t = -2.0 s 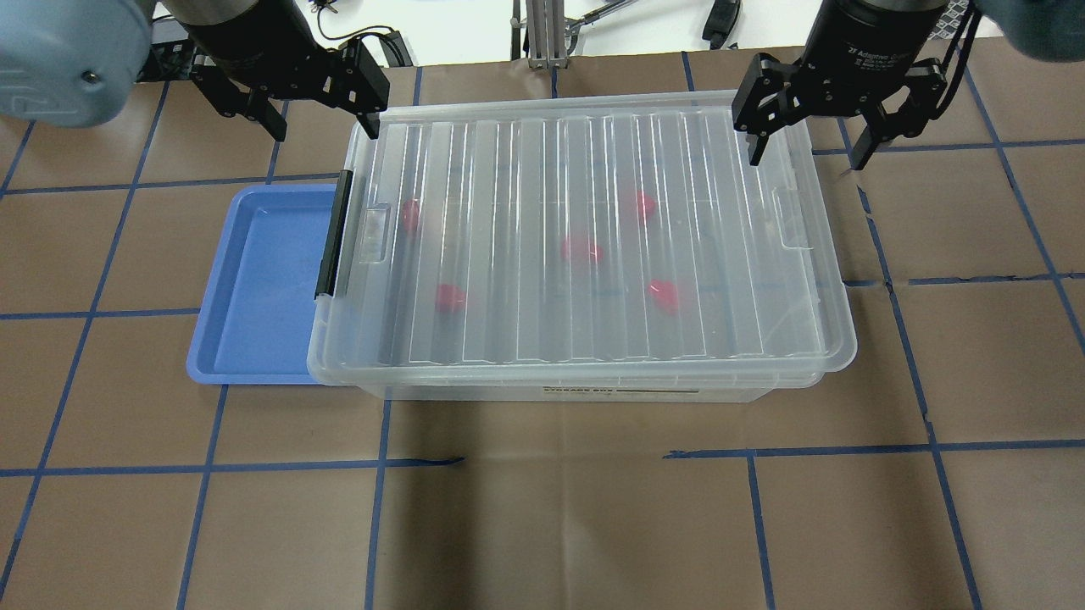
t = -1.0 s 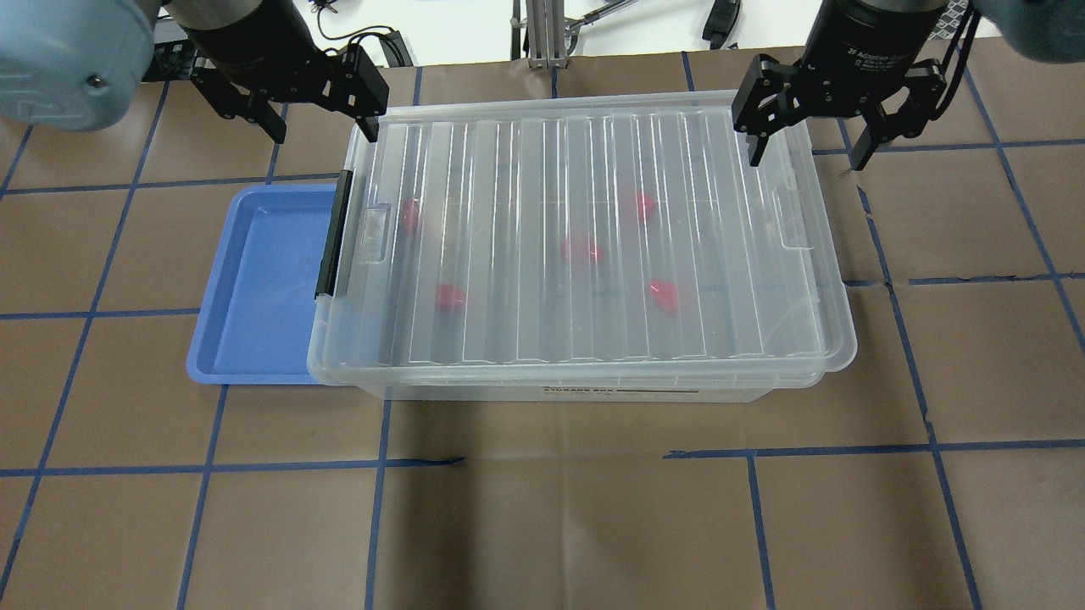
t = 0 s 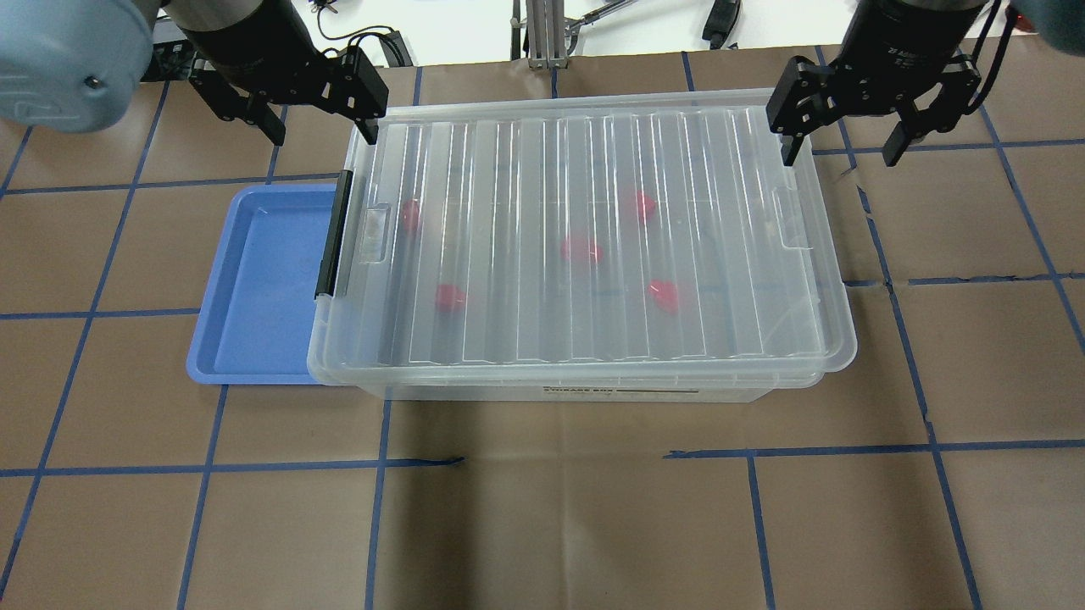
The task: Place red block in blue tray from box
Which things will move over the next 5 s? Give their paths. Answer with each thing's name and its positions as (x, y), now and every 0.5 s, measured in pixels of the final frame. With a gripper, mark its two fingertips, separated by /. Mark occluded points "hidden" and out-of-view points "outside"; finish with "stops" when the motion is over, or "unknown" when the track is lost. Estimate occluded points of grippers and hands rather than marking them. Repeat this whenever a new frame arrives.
clear plastic box lid: (583, 234) (583, 234) (583, 234) (583, 234) (591, 234) (620, 234) (642, 234) (674, 233) (706, 233) (734, 232) (742, 232)
robot's left gripper: (287, 138)/(371, 136) (287, 139)/(372, 136) (287, 139)/(372, 137) (287, 139)/(372, 137) (286, 138)/(371, 136) (287, 138)/(372, 136) (287, 138)/(372, 136) (286, 137)/(371, 135) (286, 137)/(371, 137) (280, 140)/(362, 148) (312, 154)/(367, 198)
robot's right gripper: (790, 159)/(883, 160) (821, 179)/(908, 181) (807, 226)/(884, 227) (805, 246)/(880, 246) (822, 249)/(898, 247) (848, 249)/(924, 246) (873, 250)/(948, 245) (897, 249)/(973, 242) (936, 252)/(1012, 244) (968, 251)/(1044, 241) (986, 245)/(1063, 235)

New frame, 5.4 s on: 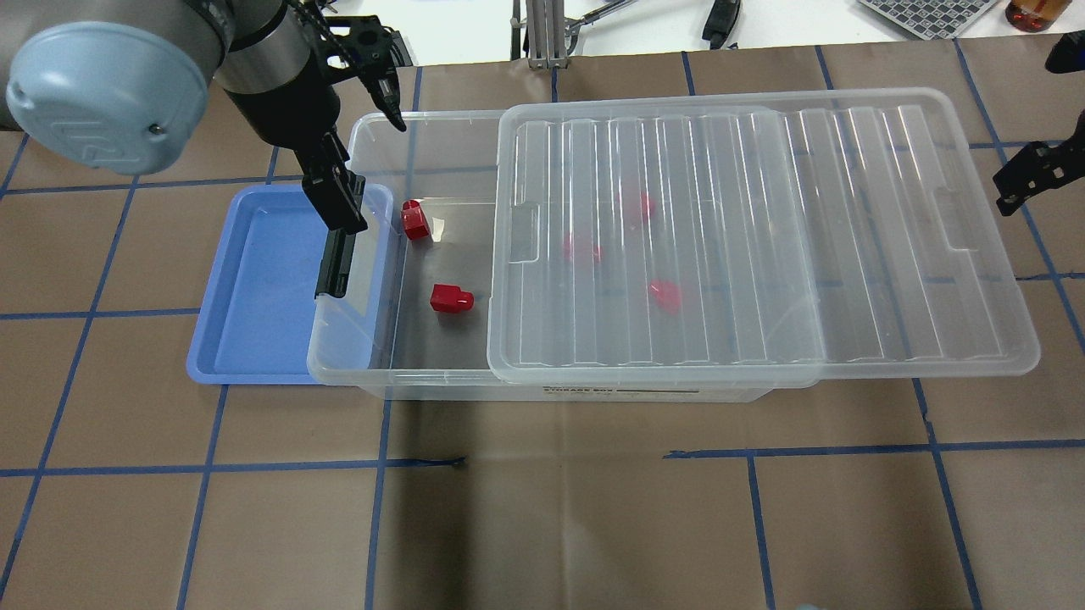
red block: (451, 298) (451, 298) (451, 298) (451, 298) (451, 298) (451, 298) (451, 298) (451, 296) (451, 293) (438, 270) (407, 229)
robot's left gripper: (341, 164)/(359, 227) (367, 173)/(364, 237) (394, 200)/(389, 256) (412, 230)/(408, 284) (421, 245)/(420, 299) (429, 261)/(429, 314) (441, 274)/(440, 323) (447, 277)/(445, 319) (452, 286)/(450, 309) (437, 264)/(437, 285) (409, 226)/(409, 249)
robot's right gripper: (1005, 209)/outside (976, 155)/(1070, 148) (856, 129)/(954, 135) (763, 143)/(860, 152) stops

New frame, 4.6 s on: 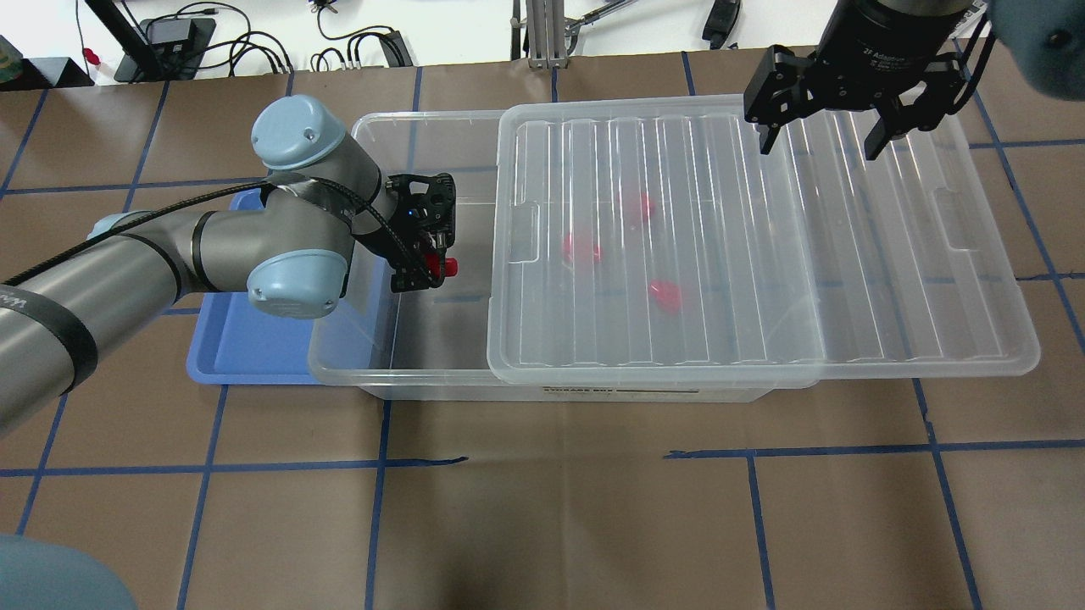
clear plastic box lid: (749, 232) (749, 232) (749, 232) (749, 232) (749, 232) (749, 232) (749, 232) (749, 232) (749, 232) (736, 232) (711, 232)
red block: (436, 266) (402, 223) (298, 197) (293, 224) (290, 253) (288, 278) stops
robot's left gripper: (435, 260)/(435, 281) (400, 220)/(400, 243) (294, 193)/(295, 216) (235, 208)/(232, 229) (277, 247)/(272, 266) (290, 273)/(285, 292) (291, 263)/(282, 301) (271, 230)/(261, 283) (231, 169)/(214, 225) (223, 152)/(206, 212) (263, 150)/(282, 207)
robot's right gripper: (768, 145)/(863, 152) (767, 146)/(863, 153) (767, 148)/(863, 154) (793, 145)/(888, 148) (935, 152)/(1029, 150) (1025, 200)/outside (1034, 248)/outside (1024, 261)/outside (1017, 261)/outside (997, 267)/(1076, 275) (973, 263)/(1050, 271)

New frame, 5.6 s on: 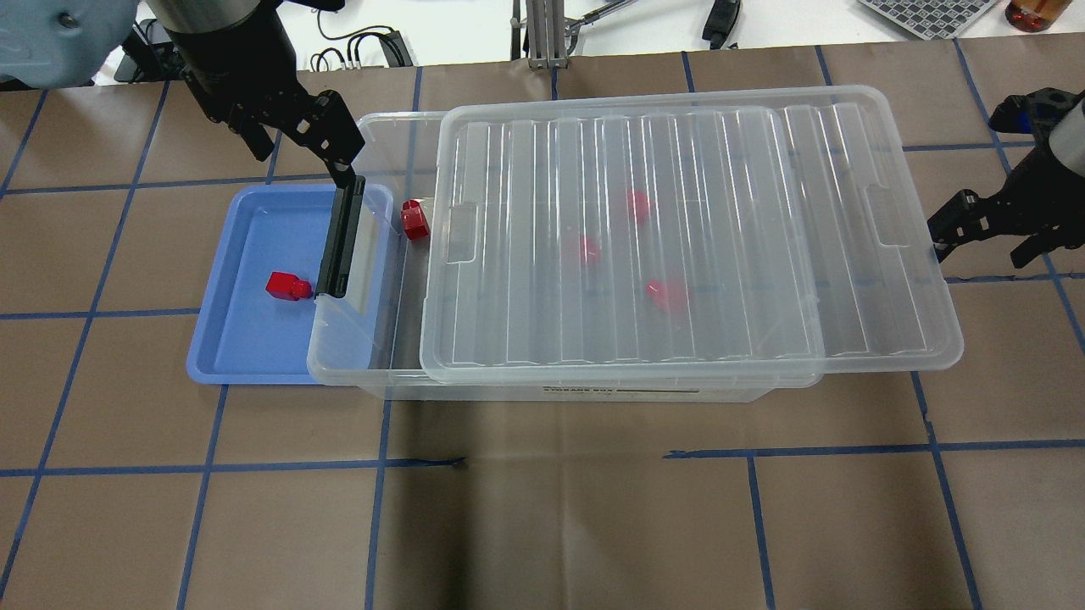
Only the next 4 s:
clear plastic box lid: (681, 232) (655, 232) (628, 233) (611, 234) (601, 234) (591, 234) stops
robot's left gripper: (270, 154)/(344, 177) (253, 133)/(341, 135) (249, 150)/(339, 148) stops
robot's right gripper: (936, 256)/(1012, 262) (913, 253)/(988, 257) (879, 249)/(955, 253) (862, 246)/(936, 252) (842, 242)/(915, 247) (866, 208)/(944, 210) (893, 160)/(984, 160) (815, 143)/(913, 146) (767, 153)/(865, 157)

